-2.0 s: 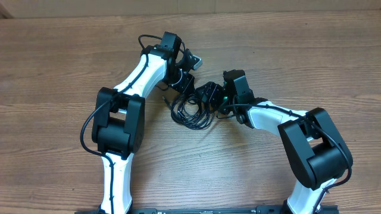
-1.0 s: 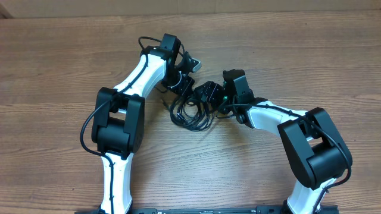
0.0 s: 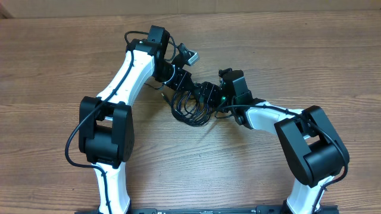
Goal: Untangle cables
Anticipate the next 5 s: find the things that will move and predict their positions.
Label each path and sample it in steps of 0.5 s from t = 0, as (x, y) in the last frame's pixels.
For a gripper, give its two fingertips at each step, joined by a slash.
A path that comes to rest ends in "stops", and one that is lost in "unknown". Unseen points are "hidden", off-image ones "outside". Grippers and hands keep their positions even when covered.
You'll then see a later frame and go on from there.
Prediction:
robot's left gripper: (194, 88)/(194, 88) (197, 92)/(197, 92) (196, 97)/(196, 97) (179, 95)/(179, 95) (185, 90)/(193, 95) (183, 93)/(190, 96) (186, 94)/(191, 97) (187, 90)/(193, 92) (191, 87)/(195, 89) (189, 89)/(190, 89) (187, 91)/(188, 91)
robot's right gripper: (194, 91)/(207, 98) (197, 88)/(211, 94) (199, 91)/(210, 97) (207, 94)/(210, 96) stops

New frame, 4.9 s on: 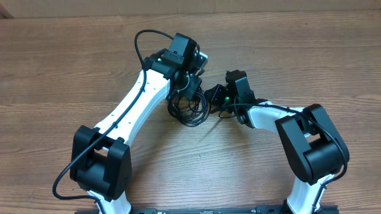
tangled black cable bundle: (188, 106) (185, 110) (183, 110) (183, 110) (182, 109) (178, 109) (178, 109) (178, 108) (181, 107) (183, 107) (185, 106)
robot's left gripper: (189, 87)/(189, 87) (175, 98)/(176, 98) (173, 95)/(173, 95) (174, 95)/(174, 95) (177, 88)/(177, 88) (177, 87)/(177, 87) (177, 86)/(177, 86) (177, 85)/(178, 85) (186, 85)/(187, 85) (192, 93)/(192, 93) (184, 91)/(184, 91)
robot's right gripper: (208, 94)/(210, 96) (201, 91)/(209, 95) (200, 93)/(209, 98) (199, 99)/(209, 106) (190, 111)/(200, 118) (177, 122)/(188, 129) (178, 123)/(188, 129) (185, 120)/(195, 127) (198, 112)/(207, 119) (206, 106)/(215, 113) (209, 102)/(217, 109)

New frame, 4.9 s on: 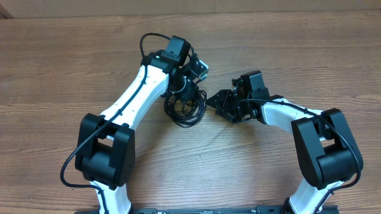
tangled black cable bundle: (185, 106) (183, 106) (182, 106) (185, 106) (188, 102) (190, 97) (195, 92) (189, 93) (168, 107) (167, 112) (166, 111)
robot's left gripper: (188, 92)/(188, 92) (176, 87)/(183, 91) (182, 86)/(190, 90) (185, 97)/(185, 97) (185, 93)/(185, 93) (192, 81)/(192, 81) (197, 68)/(197, 68) (176, 61)/(177, 61) (164, 75)/(164, 75) (156, 90)/(156, 90) (139, 99)/(139, 99)
robot's right gripper: (208, 103)/(217, 110) (209, 100)/(218, 107) (211, 97)/(220, 103) (211, 97)/(220, 103) (204, 97)/(217, 103) stops

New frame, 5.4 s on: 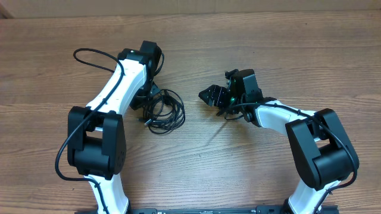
tangled black cable bundle: (164, 111) (164, 111) (164, 111) (164, 111) (164, 111) (164, 112) (172, 110) (186, 105) stops
robot's left gripper: (139, 105)/(139, 105) (137, 107)/(138, 107) (135, 112)/(139, 109) (126, 118)/(151, 108) (139, 87)/(157, 83) (157, 99)/(167, 98) (183, 98)/(199, 95) (197, 86)/(217, 88) (171, 91)/(190, 93) (172, 104)/(185, 102) (174, 102)/(186, 99)
robot's right gripper: (202, 96)/(215, 101) (202, 96)/(215, 101) (202, 96)/(215, 101) (202, 96)/(215, 101) (201, 96)/(215, 101) (202, 96)/(215, 101) (204, 97)/(216, 102) (227, 93)/(236, 102) stops

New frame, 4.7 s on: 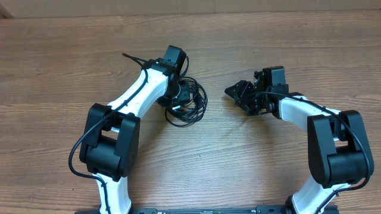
tangled black cable bundle: (187, 102) (188, 102) (191, 104) (191, 102) (193, 100) (194, 98) (194, 100) (193, 100) stops
robot's left gripper: (173, 101)/(186, 99) (174, 106)/(184, 104) (180, 102)/(180, 102) (181, 98)/(182, 97) (179, 98)/(190, 96) (183, 97)/(191, 95) stops
robot's right gripper: (227, 93)/(236, 102) (227, 93)/(236, 102) (225, 97)/(228, 99) (208, 111)/(212, 114) (199, 120)/(202, 122) (200, 118)/(202, 120) (197, 119)/(200, 122) (193, 115)/(197, 119) (192, 113)/(197, 117) (193, 116)/(193, 116) (189, 123)/(189, 123)

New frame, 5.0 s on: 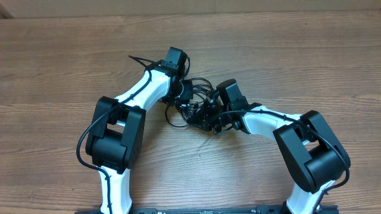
tangled black cable bundle: (193, 103) (193, 106) (193, 108) (193, 108) (193, 108) (192, 107) (191, 106) (190, 106) (190, 106) (199, 102) (203, 103)
robot's left gripper: (184, 99)/(188, 99) (184, 99)/(189, 99) (184, 100)/(189, 99) (183, 99)/(195, 98) (183, 99)/(197, 97) (181, 97)/(201, 95) (177, 102)/(198, 100) (147, 97)/(169, 92) (138, 97)/(160, 88) stops
robot's right gripper: (189, 123)/(189, 123) (181, 147)/(181, 147) (179, 159)/(179, 159) (179, 159)/(181, 160) (192, 146)/(193, 147) (208, 125)/(209, 126) (209, 124)/(209, 124) (197, 124)/(197, 124) (187, 125)/(187, 125) (219, 120)/(219, 120) (230, 93)/(239, 97)

